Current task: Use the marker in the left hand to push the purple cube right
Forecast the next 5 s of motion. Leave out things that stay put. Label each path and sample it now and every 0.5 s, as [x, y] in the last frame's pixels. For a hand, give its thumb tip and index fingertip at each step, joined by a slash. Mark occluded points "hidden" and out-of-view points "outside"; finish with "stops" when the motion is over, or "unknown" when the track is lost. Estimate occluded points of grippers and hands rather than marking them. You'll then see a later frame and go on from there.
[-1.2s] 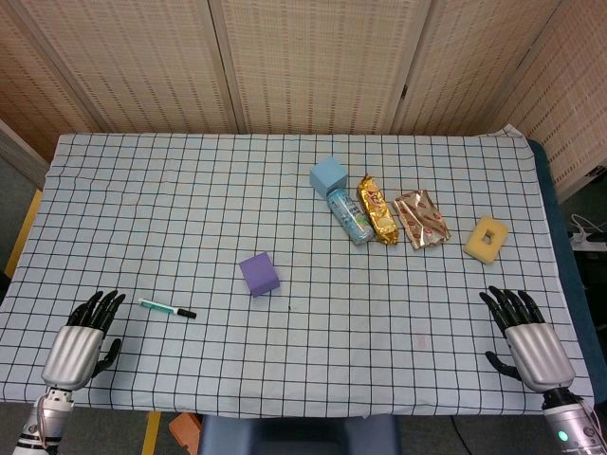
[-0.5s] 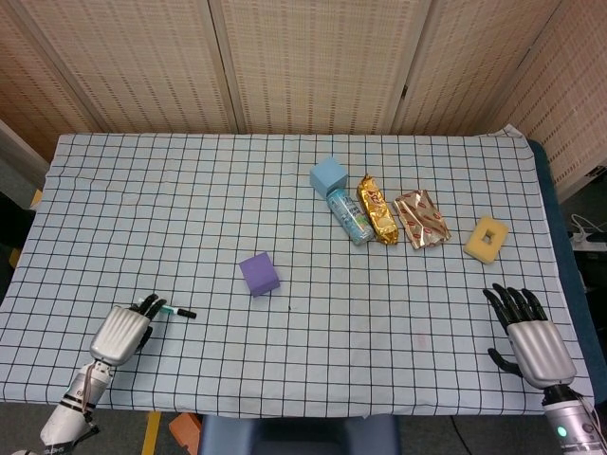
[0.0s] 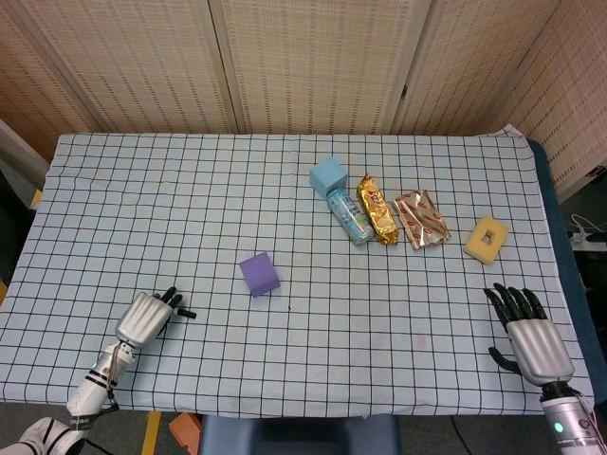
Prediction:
green marker with black cap: [167, 308] [162, 310] [160, 303] [164, 291] [192, 284] [220, 280] [234, 275] [234, 275] [209, 265] [195, 254] [229, 257]
purple cube: [259, 274] [259, 274] [259, 274] [259, 274] [259, 274] [264, 273] [276, 268] [276, 269] [272, 271] stops
left robot hand: [171, 314]/[180, 297] [163, 312]/[169, 298] [157, 307]/[164, 292] [161, 296]/[164, 278] [191, 287]/[193, 272] [219, 283]/[221, 267] [234, 278]/[237, 261] [235, 278]/[238, 262] [210, 268]/[213, 252] [195, 258]/[199, 243] [230, 262]/[237, 248]

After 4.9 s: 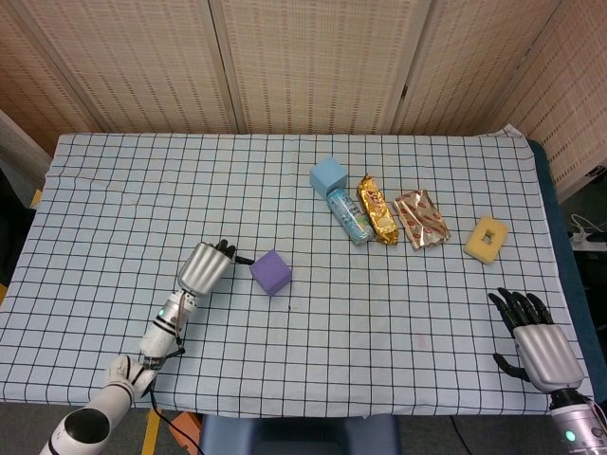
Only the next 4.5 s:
green marker with black cap: [227, 256] [240, 262] [265, 281] [285, 290] [300, 292] [286, 291] [245, 292] [184, 300] [173, 300] [173, 300]
purple cube: [270, 272] [282, 278] [307, 290] [326, 293] [339, 291] stops
left robot hand: [228, 261]/[234, 247] [241, 266]/[249, 252] [266, 286]/[274, 273] [286, 295]/[293, 282] [302, 296]/[309, 283] [287, 295]/[295, 282] [245, 297]/[252, 282] [186, 305]/[193, 287] [173, 313]/[181, 281] [152, 331]/[151, 282]
right robot hand: [494, 355]/[489, 294] [496, 355]/[490, 295] [495, 360]/[488, 300] [497, 365]/[489, 304] [503, 367]/[497, 304] [504, 366]/[498, 304] [498, 366]/[492, 304] [490, 366]/[480, 304] [487, 367]/[478, 306] [487, 369]/[477, 308]

